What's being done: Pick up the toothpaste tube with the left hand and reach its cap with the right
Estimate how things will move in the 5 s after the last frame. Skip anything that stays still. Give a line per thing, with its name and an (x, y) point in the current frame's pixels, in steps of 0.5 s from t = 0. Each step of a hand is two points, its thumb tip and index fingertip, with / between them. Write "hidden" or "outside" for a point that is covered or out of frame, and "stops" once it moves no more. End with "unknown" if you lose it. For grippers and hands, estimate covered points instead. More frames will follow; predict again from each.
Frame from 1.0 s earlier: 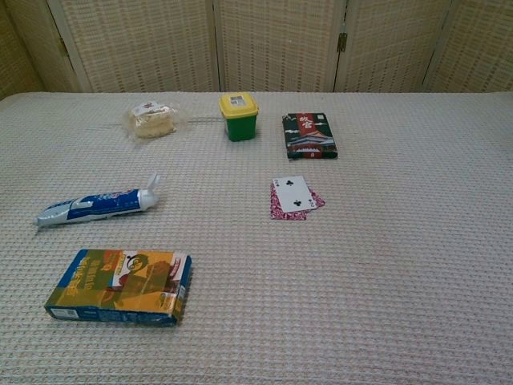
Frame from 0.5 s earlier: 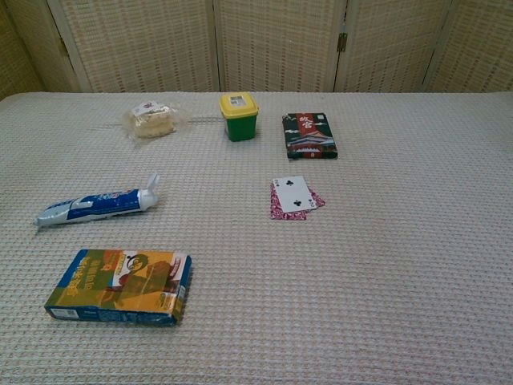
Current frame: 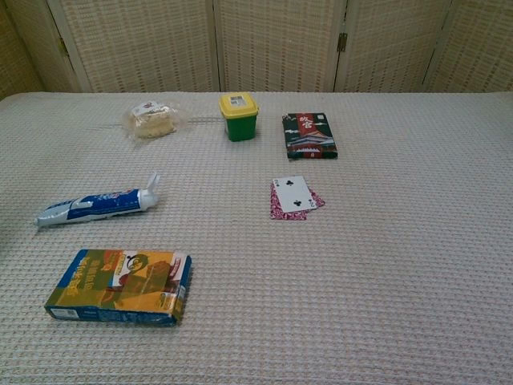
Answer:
blue and white toothpaste tube: (99, 206) (99, 206) (99, 206) (98, 205) (98, 205) (97, 203) (100, 201) (147, 157) (209, 128) (228, 136) (226, 134)
left robot hand: outside (61, 208)/(90, 148) (71, 219)/(95, 168) (80, 219)/(97, 177) (87, 217)/(100, 188) (91, 212)/(99, 193) (95, 210)/(99, 192) (139, 168)/(143, 148) (198, 140)/(202, 115) (217, 147)/(220, 122) (215, 146)/(218, 121)
right robot hand: outside outside outside outside outside outside outside outside (385, 50)/(333, 34) (320, 75)/(277, 62) (327, 86)/(294, 79)

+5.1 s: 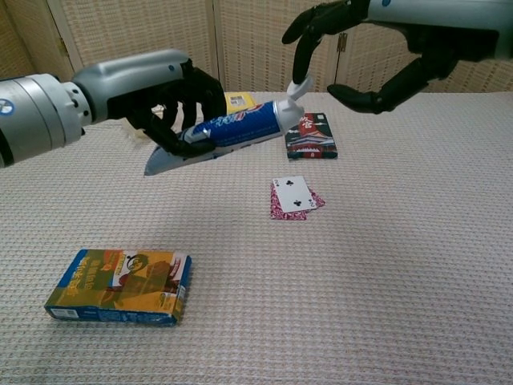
blue and white toothpaste tube: (226, 134) (226, 119) (227, 107) (234, 99) (241, 90) (241, 87) (239, 87) (230, 94) (193, 133) (146, 184) (135, 199)
left robot hand: (215, 146)/(217, 121) (214, 132)/(214, 106) (214, 123)/(213, 96) (221, 116)/(218, 88) (227, 109)/(222, 81) (228, 107)/(223, 79) (227, 105)/(222, 78) (219, 111)/(214, 84) (185, 145)/(184, 122) (144, 190)/(147, 171) (119, 186)/(126, 166)
right robot hand: (328, 88)/(297, 83) (336, 86)/(306, 82) (326, 59)/(299, 49) (300, 23)/(285, 11) (281, 12)/(264, 20) (268, 3)/(245, 20) (269, 2)/(243, 17) (274, 1)/(246, 15) outside outside (488, 111)/(471, 14)

